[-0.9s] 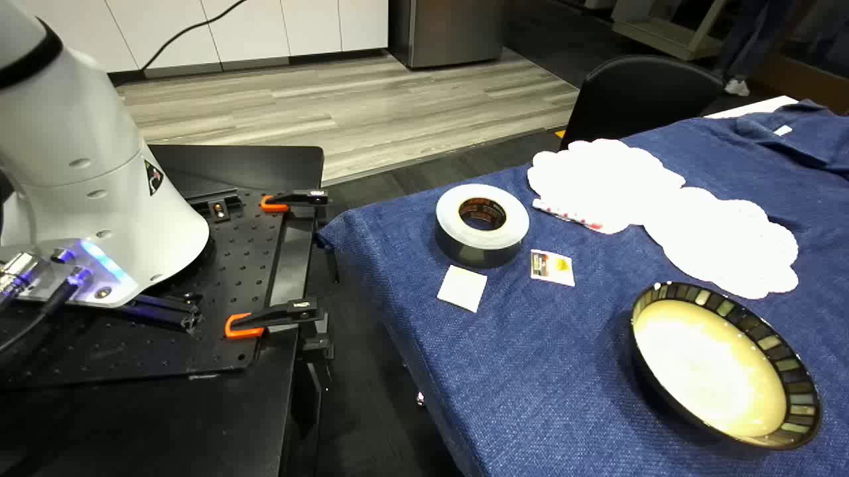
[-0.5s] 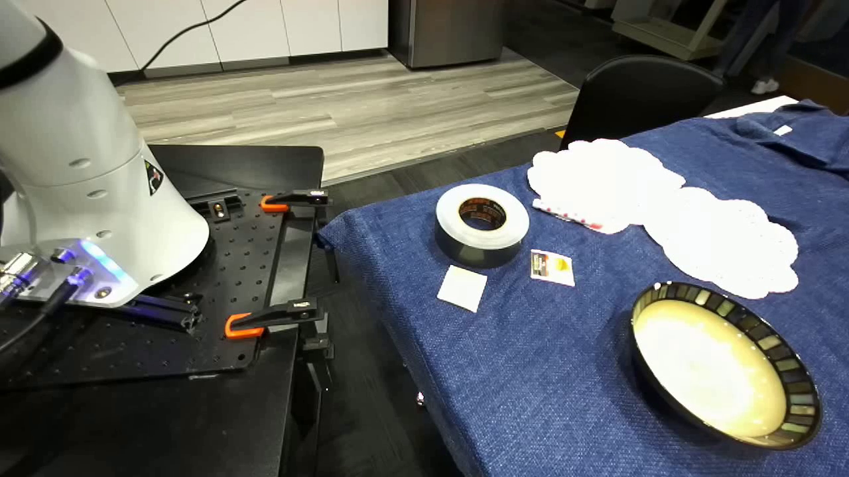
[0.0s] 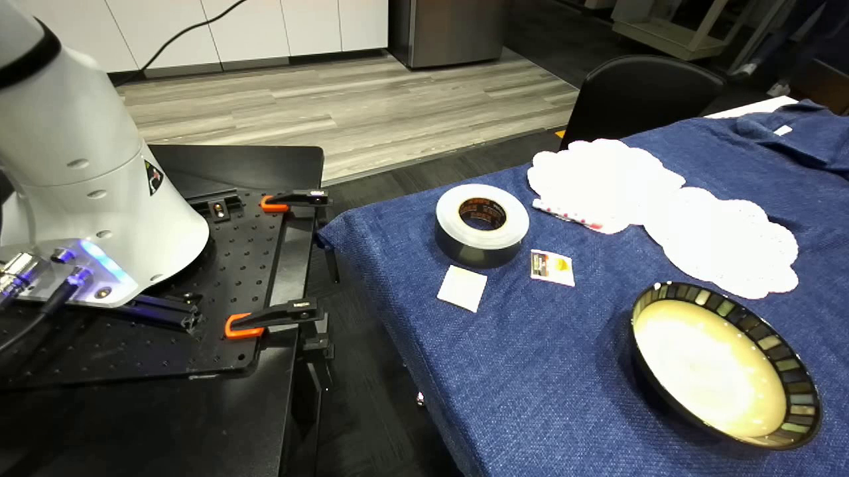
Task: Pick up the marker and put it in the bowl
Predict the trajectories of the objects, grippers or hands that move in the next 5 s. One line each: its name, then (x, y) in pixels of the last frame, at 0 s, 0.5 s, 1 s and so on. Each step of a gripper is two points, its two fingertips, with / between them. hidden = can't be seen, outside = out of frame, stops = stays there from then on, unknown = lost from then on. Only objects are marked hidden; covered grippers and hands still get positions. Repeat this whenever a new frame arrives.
gripper: outside outside (575, 7)/outside (578, 88)/(582, 58) (569, 123)/(574, 92) (576, 136)/(582, 105) (584, 174)/(589, 143) (568, 202)/(574, 173) (571, 219)/(576, 191) (575, 222)/(579, 200) (575, 222)/(578, 205)

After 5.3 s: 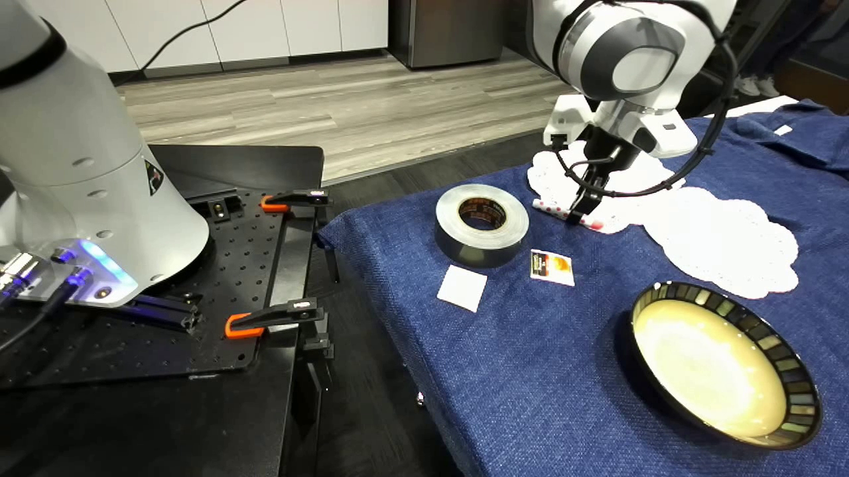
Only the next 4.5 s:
white marker with red polka dots: (568, 215) (577, 205) (619, 180) (691, 177) (772, 214) (808, 283) (765, 317) (716, 349) (700, 368) (701, 367)
gripper: (573, 221)/(575, 213) (579, 213)/(580, 207) (609, 178)/(610, 172) (699, 174)/(700, 167) (787, 219)/(788, 211) (825, 294)/(825, 285) (782, 337)/(781, 327) (774, 351)/(769, 322) (842, 303)/(821, 254) (824, 246)/(796, 195)

